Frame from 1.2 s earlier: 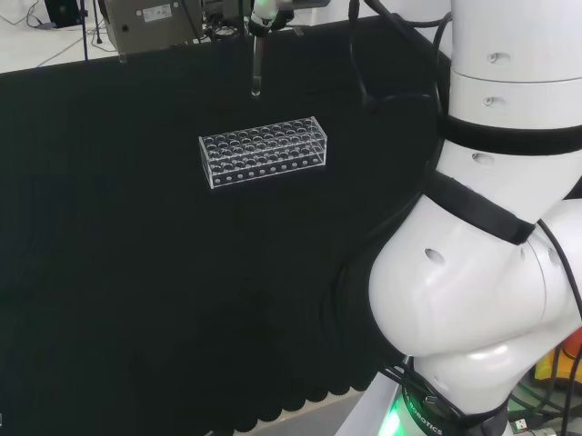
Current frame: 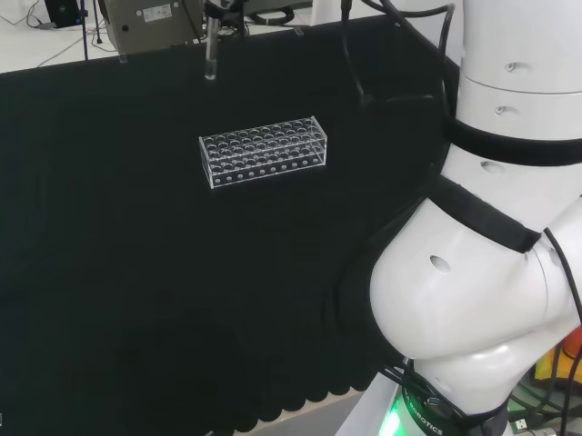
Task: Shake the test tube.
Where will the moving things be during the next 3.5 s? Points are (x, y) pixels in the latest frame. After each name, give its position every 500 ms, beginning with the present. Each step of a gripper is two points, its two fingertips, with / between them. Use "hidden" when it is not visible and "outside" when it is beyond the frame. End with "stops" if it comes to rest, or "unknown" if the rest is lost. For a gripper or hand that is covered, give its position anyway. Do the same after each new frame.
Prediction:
clear glass test tube: (212, 45) (215, 45) (271, 44) (319, 42) (309, 45) (265, 50) (225, 48) (249, 54)
robot gripper: (213, 16)/(215, 11) (216, 16)/(217, 10) (270, 16)/(271, 11) (317, 15)/(319, 10) (308, 18)/(310, 13) (264, 22)/(266, 17) (225, 19)/(226, 14) (248, 26)/(250, 21)

